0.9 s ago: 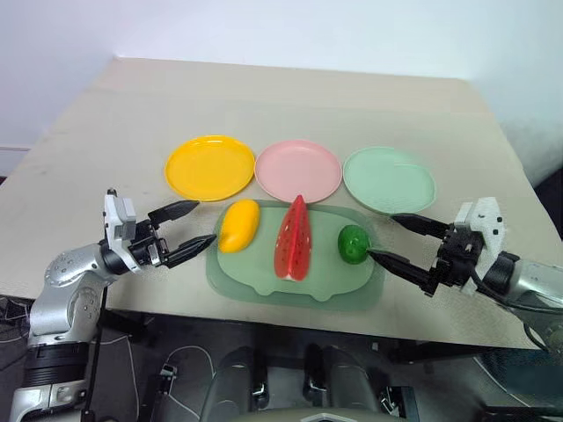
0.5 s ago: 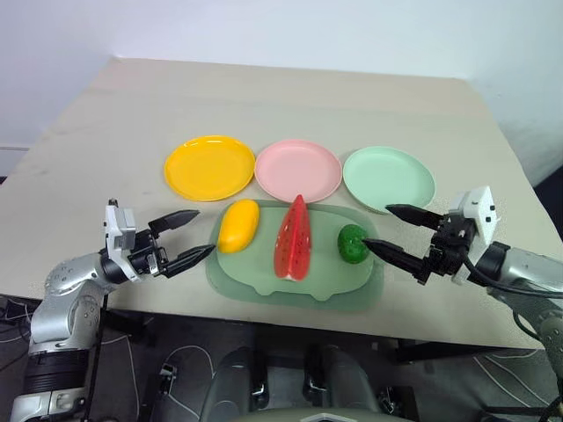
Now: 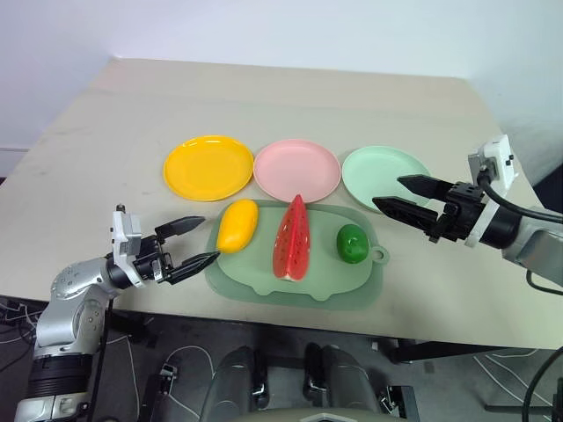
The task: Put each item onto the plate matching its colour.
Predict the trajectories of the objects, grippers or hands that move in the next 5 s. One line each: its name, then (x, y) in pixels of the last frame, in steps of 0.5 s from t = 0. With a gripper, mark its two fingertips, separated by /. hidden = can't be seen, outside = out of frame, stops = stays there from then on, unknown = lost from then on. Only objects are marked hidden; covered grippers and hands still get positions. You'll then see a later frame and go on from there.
green lime: (354, 244) (354, 244) (352, 244) (369, 211) (391, 171) (386, 177) (374, 179) stops
right gripper: (397, 178)/(372, 200) (368, 212)/(341, 221) (353, 235)/(334, 242) (368, 210)/(350, 217) (390, 174)/(371, 181) (389, 177)/(369, 187) (368, 181)/(342, 191) (333, 198)/(308, 207) (296, 218)/(273, 227) (301, 231)/(281, 243) (300, 230)/(280, 241)

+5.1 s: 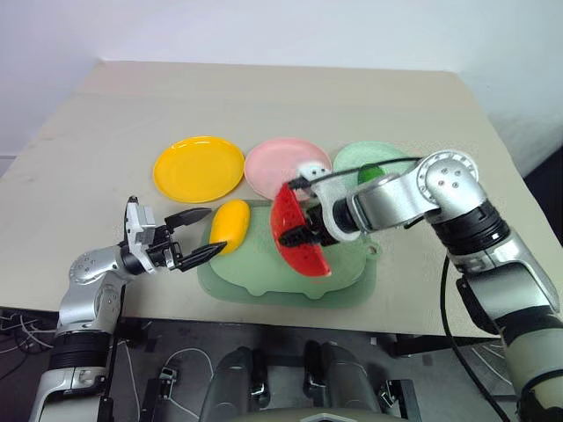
red watermelon slice: (297, 233) (304, 167) (290, 165) (279, 156) (286, 159) (289, 160) (290, 159) (290, 159) (296, 159) stops
yellow mango: (229, 227) (227, 228) (226, 228) (220, 229) (226, 228) (229, 227) (230, 227) (230, 227) (238, 224) (242, 225) (201, 153)
left gripper: (212, 210)/(227, 243) (210, 215)/(226, 246) (210, 213)/(228, 244) (213, 206)/(231, 239) (195, 204)/(219, 232) (177, 200)/(207, 221) (182, 201)/(215, 219) (220, 205)/(251, 220) (231, 217)/(257, 229) (238, 219)/(260, 227) (197, 148)/(222, 157)
right gripper: (299, 229)/(279, 240) (309, 166)/(289, 174) (296, 162)/(278, 171) (289, 138)/(265, 155) (316, 153)/(297, 187) (337, 173)/(318, 204) (333, 164)/(315, 198) (339, 181)/(329, 222) (340, 195)/(337, 242) (340, 196)/(338, 243) (339, 187)/(333, 234)

